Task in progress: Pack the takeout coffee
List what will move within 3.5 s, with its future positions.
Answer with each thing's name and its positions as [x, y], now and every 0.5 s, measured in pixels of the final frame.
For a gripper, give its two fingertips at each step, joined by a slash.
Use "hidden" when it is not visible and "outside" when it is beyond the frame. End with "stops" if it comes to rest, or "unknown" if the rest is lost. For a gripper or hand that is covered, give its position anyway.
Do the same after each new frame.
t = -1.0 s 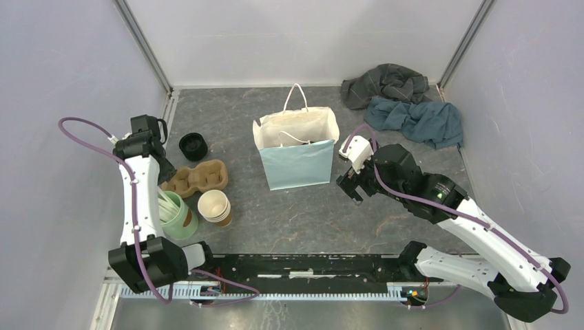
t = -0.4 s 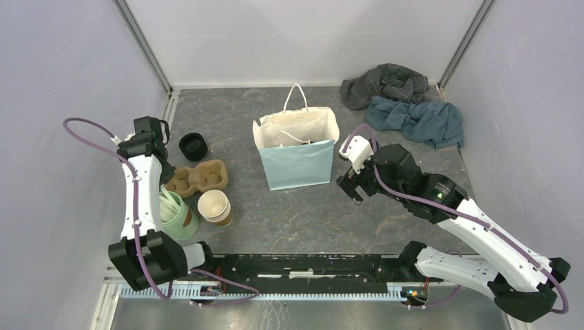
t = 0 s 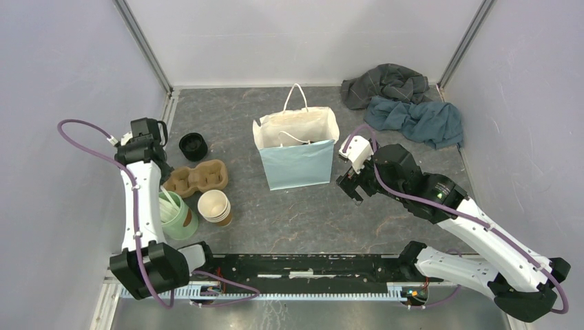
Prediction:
white wrapped straw: [170, 199] [165, 196] [177, 140] [248, 108] [268, 123] hidden hidden hidden
robot's left gripper: [157, 186]/[158, 185] [145, 178]/[145, 177] [148, 132]/[149, 131] [219, 82]/[219, 82] [268, 103]/[268, 103] [268, 119]/[294, 129] [250, 74]/[284, 76] [193, 46]/[225, 39]
robot's right gripper: [343, 185]/[362, 161] [343, 184]/[362, 160] [349, 179]/[371, 155] [354, 171]/[380, 151] [347, 157]/[375, 141] [351, 162]/[381, 149] [371, 137]/[405, 122] [436, 99]/[482, 91]

